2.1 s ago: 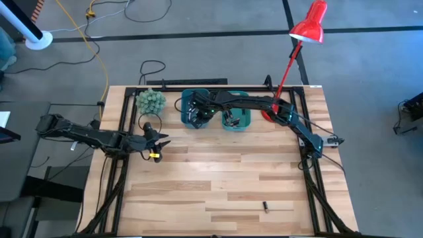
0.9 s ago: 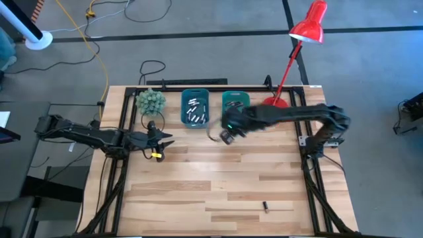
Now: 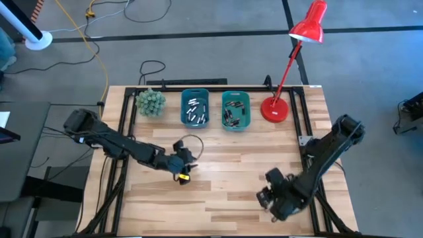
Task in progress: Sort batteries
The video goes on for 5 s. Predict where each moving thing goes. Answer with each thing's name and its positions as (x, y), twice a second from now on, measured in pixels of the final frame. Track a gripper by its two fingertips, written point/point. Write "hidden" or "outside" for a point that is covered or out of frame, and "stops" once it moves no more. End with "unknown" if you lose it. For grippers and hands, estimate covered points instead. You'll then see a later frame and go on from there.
robot's left gripper: (196, 158)/(197, 164) (204, 171)/(205, 177) (205, 172)/(206, 177) (205, 171)/(206, 177) (203, 163)/(205, 169) (204, 153)/(205, 158) (203, 133)/(203, 138) (201, 128)/(201, 132) (201, 126)/(201, 131) (201, 126)/(201, 131) (187, 117)/(188, 122)
robot's right gripper: (262, 189)/(271, 185) (261, 207)/(269, 202) (264, 205)/(268, 203) (267, 189)/(267, 189) (255, 168)/(256, 167) (233, 134)/(233, 133) (233, 112)/(233, 112) (232, 111)/(234, 110) (231, 111)/(236, 109) (232, 108)/(237, 105) (244, 128)/(248, 123)

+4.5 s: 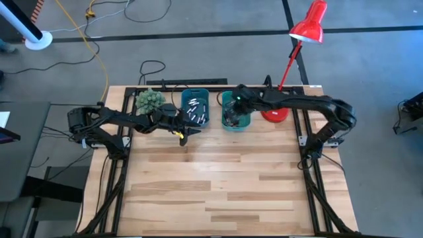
robot's left gripper: (201, 126)/(201, 131) (187, 117)/(188, 122) (178, 138)/(178, 143) (173, 143)/(172, 149) (169, 143)/(169, 149) (170, 145)/(169, 150) (169, 143)/(168, 148) stops
robot's right gripper: (232, 108)/(237, 105) (244, 128)/(248, 123) (249, 133)/(251, 127) (248, 137)/(250, 131) (248, 149)/(249, 143) (256, 151)/(257, 145) (260, 150)/(260, 144) (264, 144)/(263, 139) (262, 144)/(262, 138) (260, 151)/(259, 145) (259, 152)/(259, 147)

